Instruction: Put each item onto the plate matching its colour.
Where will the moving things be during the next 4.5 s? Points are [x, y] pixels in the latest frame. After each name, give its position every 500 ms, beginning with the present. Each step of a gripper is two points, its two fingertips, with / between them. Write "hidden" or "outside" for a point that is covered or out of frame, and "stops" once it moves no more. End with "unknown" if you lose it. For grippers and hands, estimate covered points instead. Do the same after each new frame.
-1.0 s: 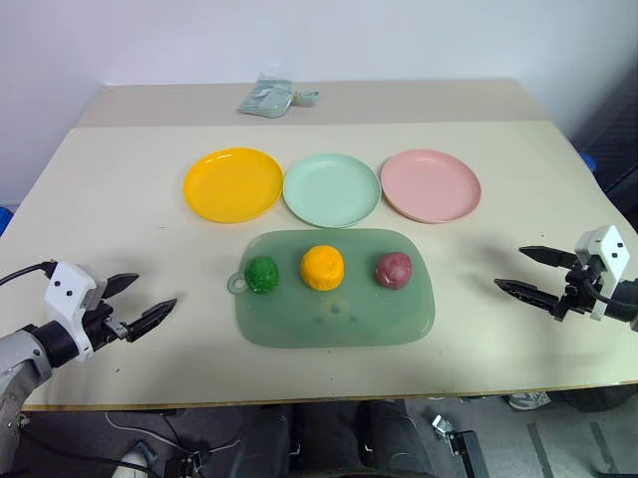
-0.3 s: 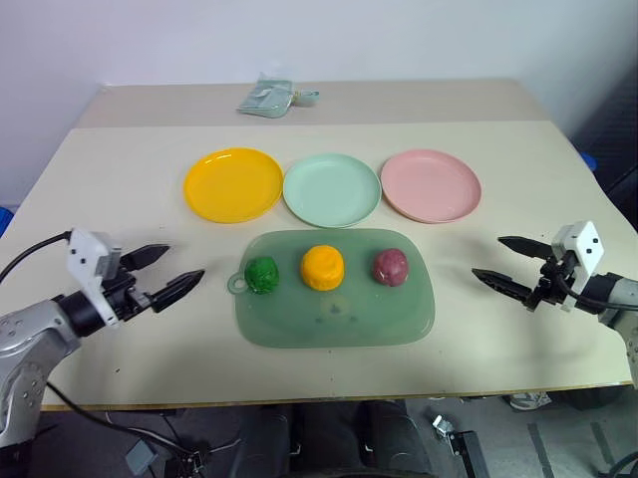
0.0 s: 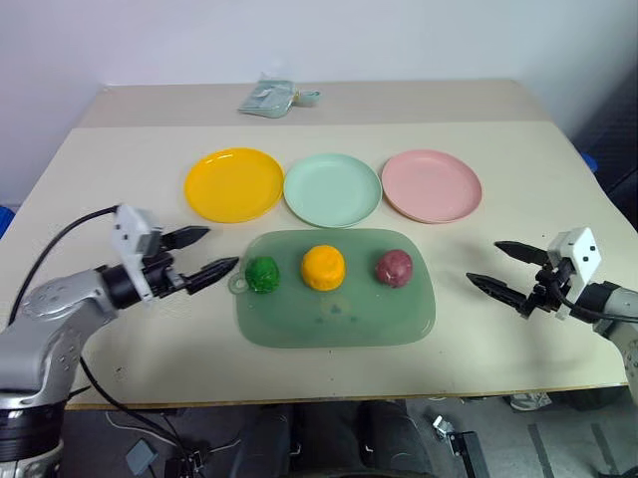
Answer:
green dough ball: [261, 275] [267, 269] [323, 180] [328, 191] [330, 195] [330, 195] [328, 195] [325, 195] [321, 194] [314, 195]
yellow dough ball: [322, 268] [328, 267] [334, 268] [336, 267] [336, 254] [303, 216] [253, 187] [249, 187] [245, 188] [238, 190]
purplish-pink dough ball: [394, 268] [399, 269] [408, 271] [409, 271] [409, 271] [409, 271] [415, 256] [429, 217] [443, 179] [441, 180]
left gripper: [240, 258]/[210, 229] [278, 278]/[263, 251] [334, 184]/[317, 168] [335, 247]/[326, 212] [335, 270]/[330, 230] [310, 225]/[294, 200] [282, 204]/[256, 186] [301, 246]/[279, 214] [320, 288]/[301, 243] [229, 259]/[193, 234]
right gripper: [466, 274]/[493, 243] [445, 288]/[471, 251] [433, 263]/[463, 227] [438, 275]/[467, 238] [442, 284]/[470, 247] [420, 285]/[448, 246] [395, 266]/[419, 230] [411, 225]/[433, 199] [428, 184]/[448, 168] [450, 242]/[475, 215]

